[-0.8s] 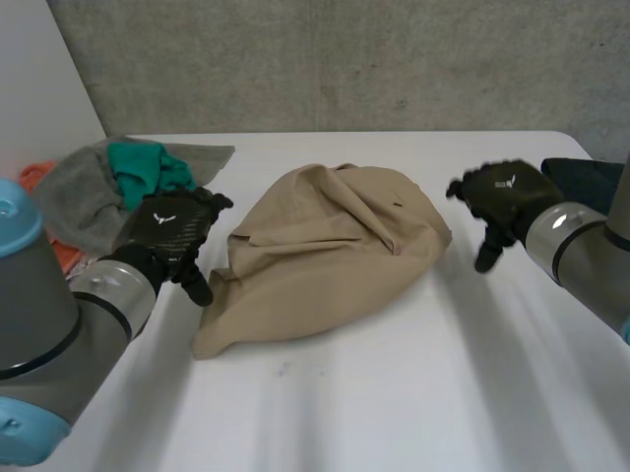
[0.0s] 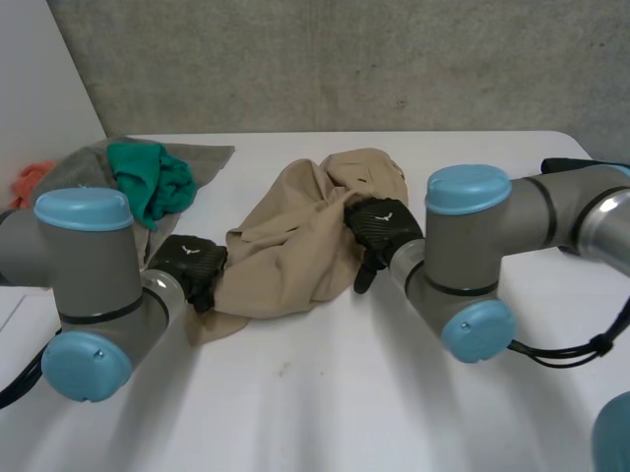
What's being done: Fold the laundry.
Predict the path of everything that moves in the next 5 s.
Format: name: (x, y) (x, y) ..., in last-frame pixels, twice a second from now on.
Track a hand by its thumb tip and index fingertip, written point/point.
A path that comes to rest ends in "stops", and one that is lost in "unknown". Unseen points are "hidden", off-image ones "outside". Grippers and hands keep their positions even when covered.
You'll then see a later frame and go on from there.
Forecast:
tan shorts: (300, 242) (290, 231) (309, 194) (338, 201) (364, 244) (365, 237) (363, 226) (356, 227) (349, 228) (345, 231) (346, 236)
left black robot hand: (205, 308)/(225, 262) (189, 265)/(198, 250) outside outside (208, 219)/(221, 139) (250, 319)/(272, 277) (250, 290)/(268, 260) (233, 286)/(250, 257) (216, 281)/(233, 253) (207, 290)/(223, 259) (211, 316)/(230, 276)
right black robot hand: (359, 289)/(348, 220) (345, 258)/(330, 230) (407, 119)/(393, 95) (450, 81)/(436, 33) (455, 224)/(435, 153) (450, 312)/(423, 270) (447, 272)/(424, 236) (448, 259)/(427, 230) (448, 247)/(429, 223) (456, 250)/(435, 219) (466, 280)/(442, 226)

